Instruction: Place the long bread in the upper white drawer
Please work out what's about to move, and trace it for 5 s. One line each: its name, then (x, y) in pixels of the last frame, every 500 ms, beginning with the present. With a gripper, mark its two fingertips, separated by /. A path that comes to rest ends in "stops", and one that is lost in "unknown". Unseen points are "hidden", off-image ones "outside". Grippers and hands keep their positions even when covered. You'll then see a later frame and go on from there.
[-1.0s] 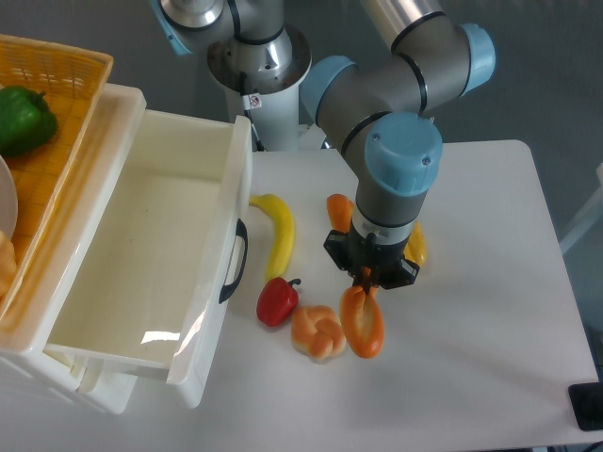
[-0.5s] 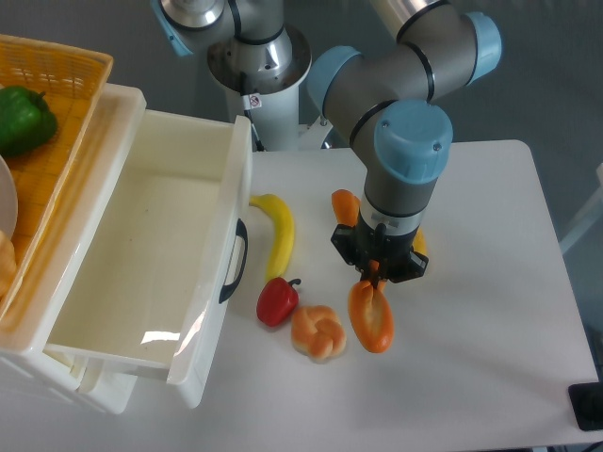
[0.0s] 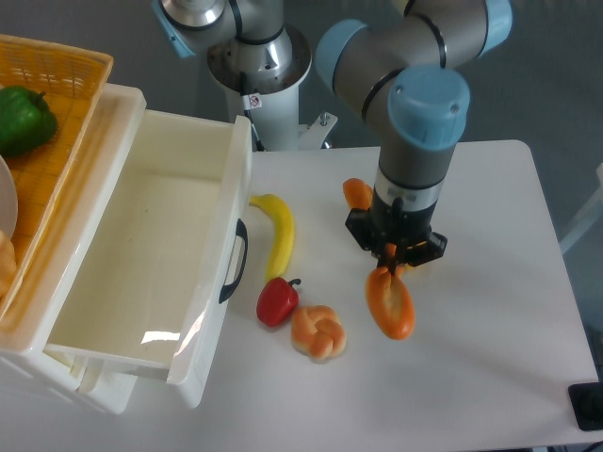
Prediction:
long orange bread loaf: (378, 258) (382, 234) (343, 221) (285, 219) (228, 237) (204, 256) (182, 266) (170, 265) (155, 267) (128, 276) (131, 275)
gripper: (387, 271)/(387, 271) (395, 241)/(395, 241) (355, 230)/(355, 230) (288, 220)/(288, 220) (230, 232)/(230, 232) (204, 251)/(204, 251) (184, 260)/(184, 260) (172, 258)/(170, 258) (171, 261)/(154, 251) (185, 265)/(145, 241) (219, 267)/(160, 234)

